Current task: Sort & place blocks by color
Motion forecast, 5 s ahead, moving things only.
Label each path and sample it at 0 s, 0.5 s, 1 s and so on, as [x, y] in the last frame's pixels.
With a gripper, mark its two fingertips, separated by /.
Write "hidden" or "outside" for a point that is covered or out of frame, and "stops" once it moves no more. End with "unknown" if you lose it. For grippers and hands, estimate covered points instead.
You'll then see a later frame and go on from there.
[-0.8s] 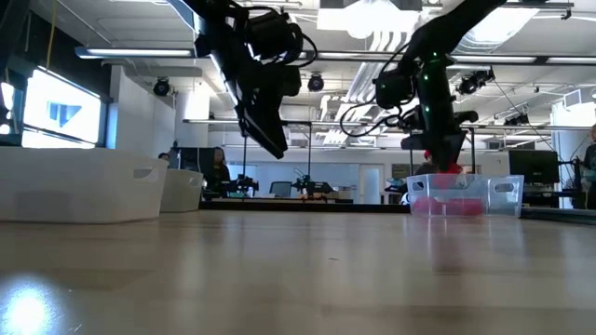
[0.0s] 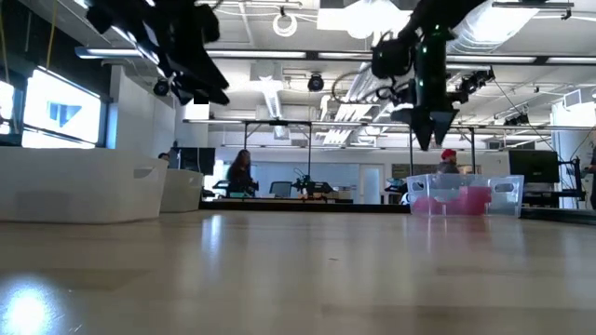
robot's left gripper: [230, 105]/[229, 92] [197, 81]/[193, 68] [169, 93]/[159, 82] [161, 94]/[149, 84] [160, 85]/[147, 78] stops
robot's right gripper: [428, 154]/[440, 148] [392, 107]/[401, 111] [414, 104]/[420, 115] [433, 79]/[430, 96] [476, 49]/[455, 68] [473, 77]/[456, 92] [458, 111]/[451, 125] stops

